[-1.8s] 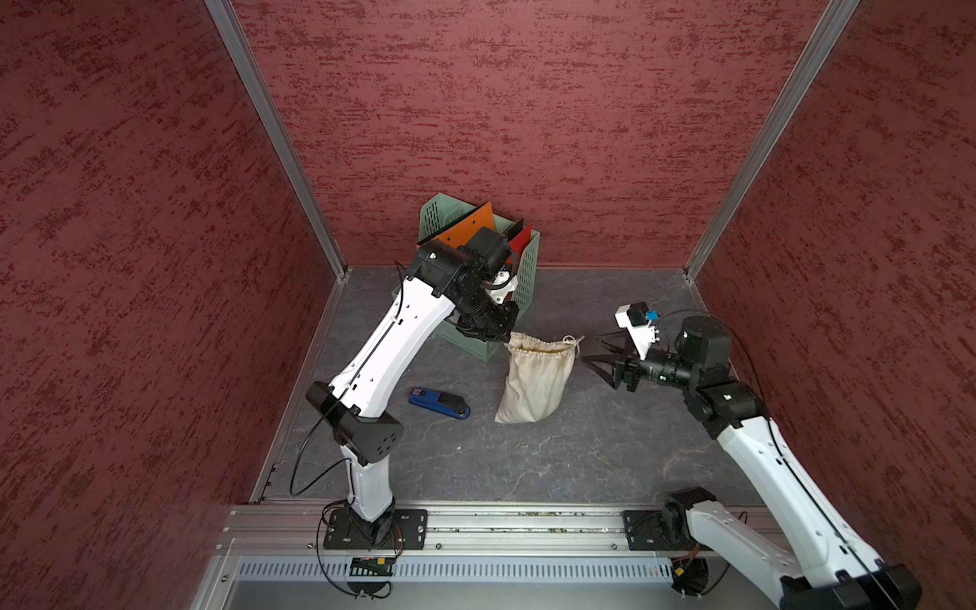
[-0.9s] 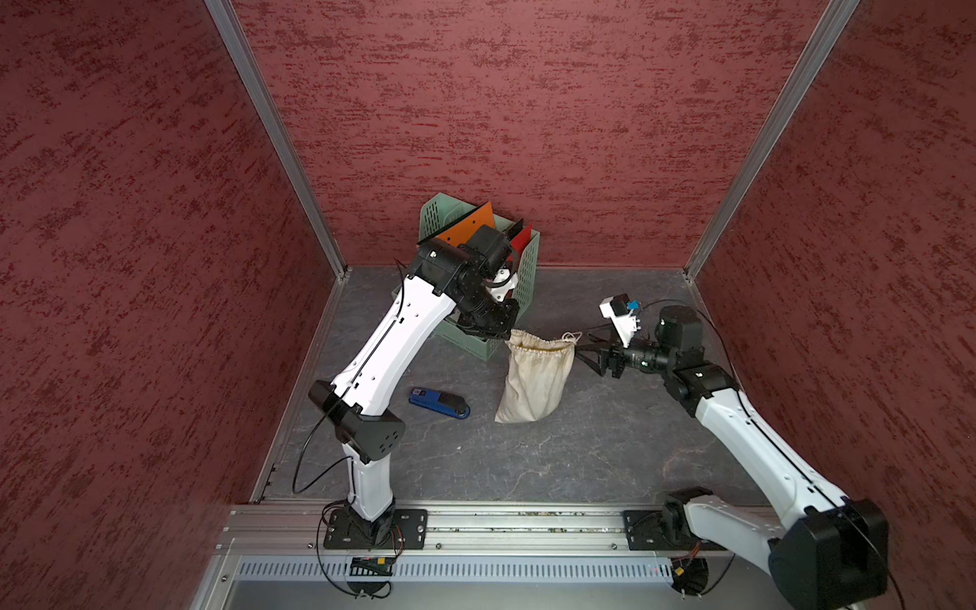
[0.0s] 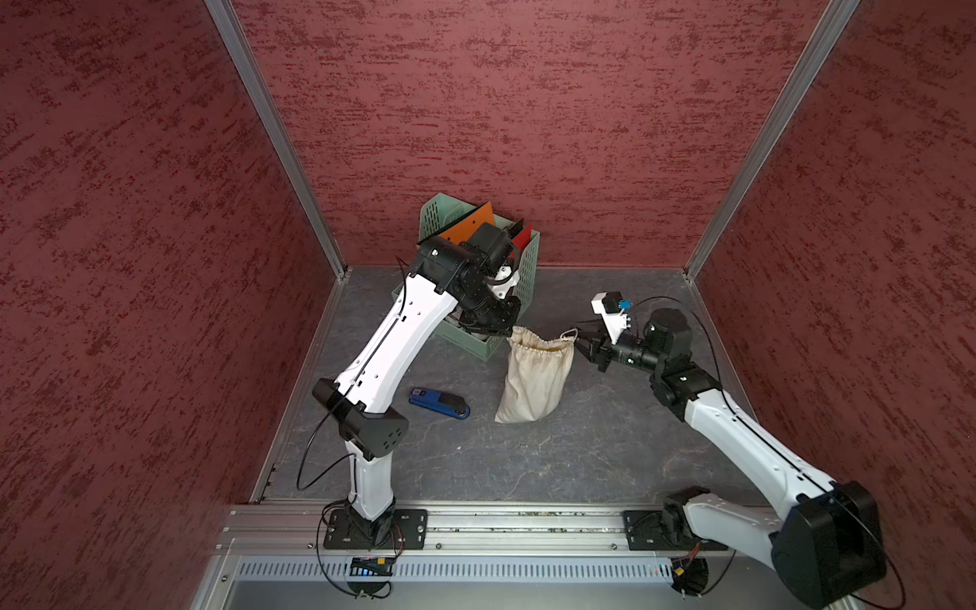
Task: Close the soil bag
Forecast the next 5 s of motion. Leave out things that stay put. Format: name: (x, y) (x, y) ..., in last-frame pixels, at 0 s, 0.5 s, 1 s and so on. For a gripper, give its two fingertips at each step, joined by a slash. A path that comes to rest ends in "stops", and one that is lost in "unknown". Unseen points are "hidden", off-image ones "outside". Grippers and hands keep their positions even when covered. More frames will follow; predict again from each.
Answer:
beige drawstring soil bag: (534, 374) (535, 369) (541, 369) (548, 370) (554, 370) (556, 370) (552, 368) stops
robot's left gripper: (509, 334)/(510, 334) (507, 332)/(508, 332) (498, 334)/(510, 335) (490, 338)/(513, 339) (507, 315)/(531, 314) (515, 334)/(528, 334) (510, 336)/(511, 336) (515, 332)/(518, 331) (498, 302)/(533, 302) (542, 295)/(571, 320) (554, 300)/(574, 321)
robot's right gripper: (563, 334)/(568, 327) (590, 307)/(591, 307) (575, 307)/(576, 306) (574, 305)/(575, 304) (575, 313)/(576, 312) (579, 315)/(579, 315) (589, 306)/(590, 305) (576, 305)/(577, 305) (573, 306)/(574, 305) (567, 302)/(568, 302) (566, 303)/(566, 302)

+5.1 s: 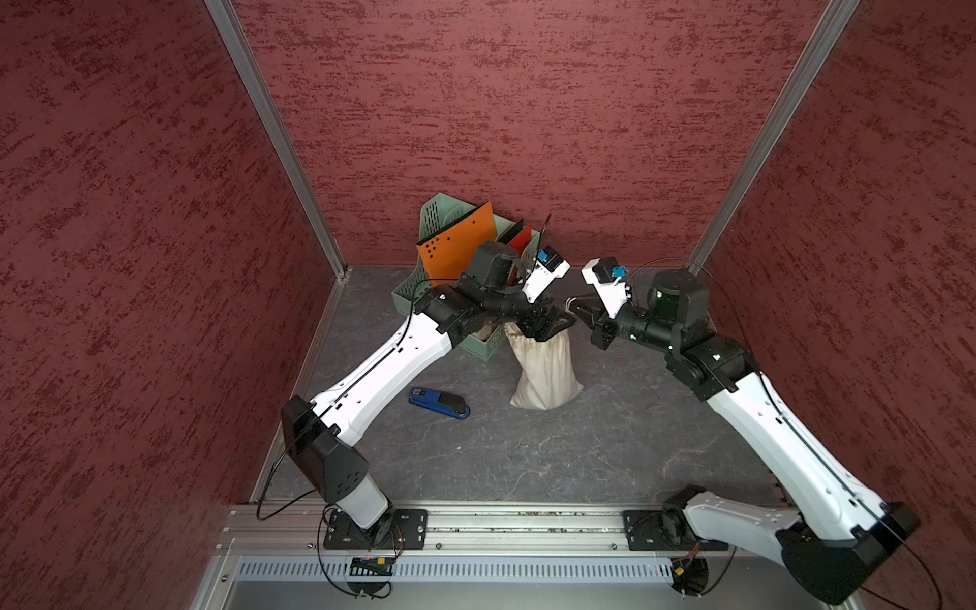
beige drawstring soil bag: (544, 366) (544, 366) (543, 366) (543, 366) (543, 367) (536, 370) (526, 373) stops
robot's left gripper: (555, 301)/(575, 322) (561, 308)/(576, 325) (564, 311)/(574, 324) (567, 317)/(570, 320) (557, 320)/(560, 323) (546, 323)/(548, 327) (543, 318)/(552, 329) (554, 307)/(566, 323) (566, 316)/(567, 316) (559, 320)/(561, 322) (555, 317)/(556, 318)
robot's right gripper: (566, 302)/(567, 301) (567, 301)/(567, 301) (566, 302)/(567, 301) (569, 300)/(570, 299) (578, 295)/(579, 295) (584, 285)/(585, 284) (575, 287)/(576, 287) (572, 289)/(572, 289) (573, 289)/(573, 289) (577, 288)/(578, 287) (586, 285)/(586, 285)

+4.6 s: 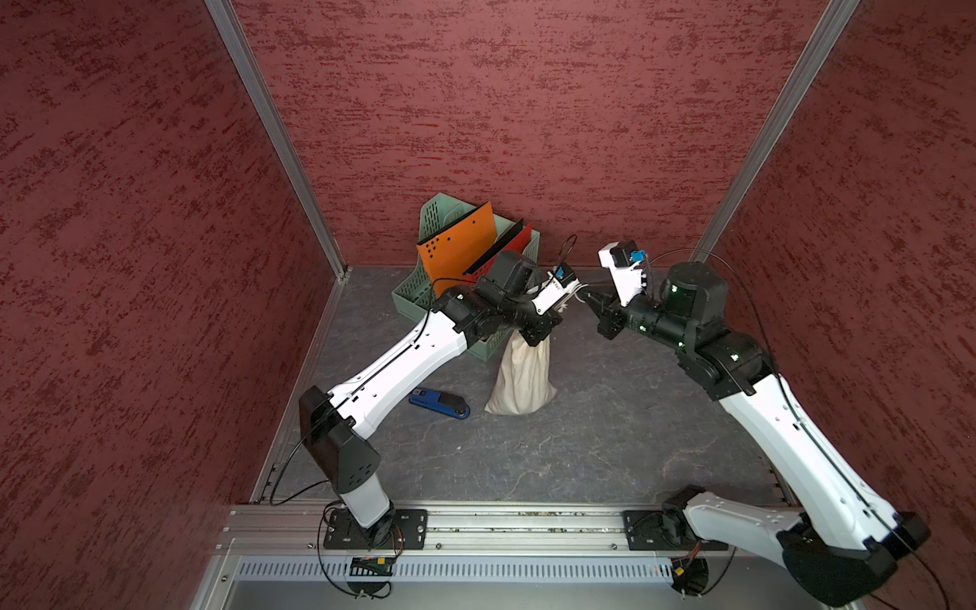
robot's left gripper: (558, 319)/(560, 321) (555, 317)/(556, 318) (552, 318)/(553, 319) (543, 318)/(545, 321) (538, 319)/(539, 321) (530, 320)/(532, 323) (528, 325)/(529, 327) (523, 323)/(524, 325) (522, 323)/(524, 324) (525, 319)/(527, 321) (532, 316)/(534, 317)
robot's right gripper: (578, 288)/(579, 287) (590, 284)/(590, 283) (596, 286)/(597, 285) (602, 279)/(603, 279) (604, 277)/(605, 276) (603, 280)/(604, 280) (602, 292)/(603, 291) (596, 311)/(597, 311) (588, 326)/(588, 326) (584, 330)/(584, 330) (580, 336)/(580, 335)

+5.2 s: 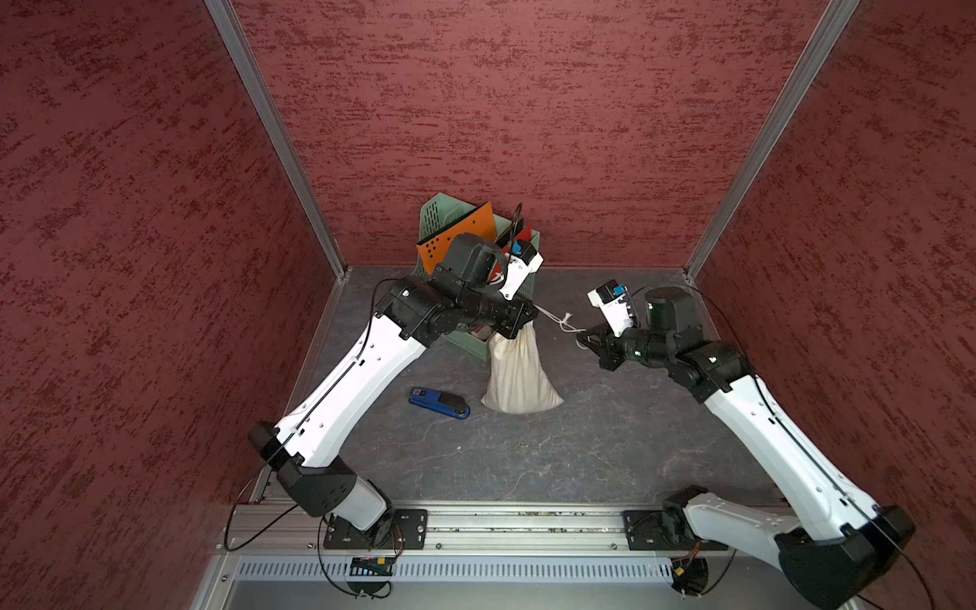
beige drawstring soil bag: (518, 371) (523, 364) (522, 363) (526, 357) (531, 353) (533, 356) (540, 357) (543, 353) (557, 321) (582, 272) (587, 267)
robot's left gripper: (536, 312)/(537, 314) (542, 306)/(544, 307) (541, 306)/(543, 307) (545, 297)/(547, 298) (555, 291)/(557, 292) (563, 284)/(565, 285) (569, 282)/(571, 283) (538, 271)/(560, 276) (497, 256)/(537, 262) (448, 278)/(491, 278) (415, 303)/(458, 300)
robot's right gripper: (578, 337)/(578, 336) (571, 353)/(578, 346) (572, 361)/(589, 339) (556, 350)/(565, 319) (547, 347)/(545, 318) (541, 356)/(539, 336) (547, 350)/(547, 350) (552, 347)/(552, 346) (561, 317)/(561, 316) (592, 248)/(593, 247) (594, 250)/(595, 250)

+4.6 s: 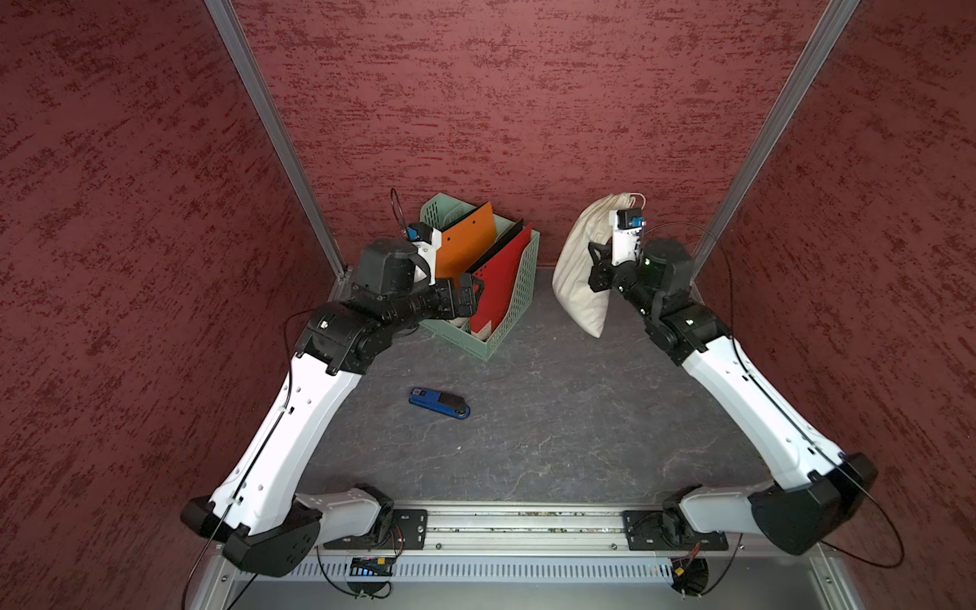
beige drawstring soil bag: (587, 262) (587, 268) (576, 290) (579, 294) (582, 297) stops
robot's left gripper: (440, 285)/(483, 284) (412, 305)/(456, 301) (406, 307)/(449, 302) (411, 306)/(451, 298) (413, 311)/(451, 303) (396, 320)/(435, 309) (390, 333)/(427, 321) (375, 347)/(411, 334) (371, 351)/(407, 344) (386, 343)/(419, 341) (388, 341)/(422, 341)
robot's right gripper: (592, 244)/(593, 244) (593, 251)/(594, 251) (579, 273)/(580, 273) (576, 291)/(577, 292) (571, 297)/(601, 306) (595, 308)/(629, 313) (620, 334)/(659, 335) (614, 332)/(652, 332) (614, 333)/(651, 333) (611, 334)/(647, 332) (619, 344)/(654, 345)

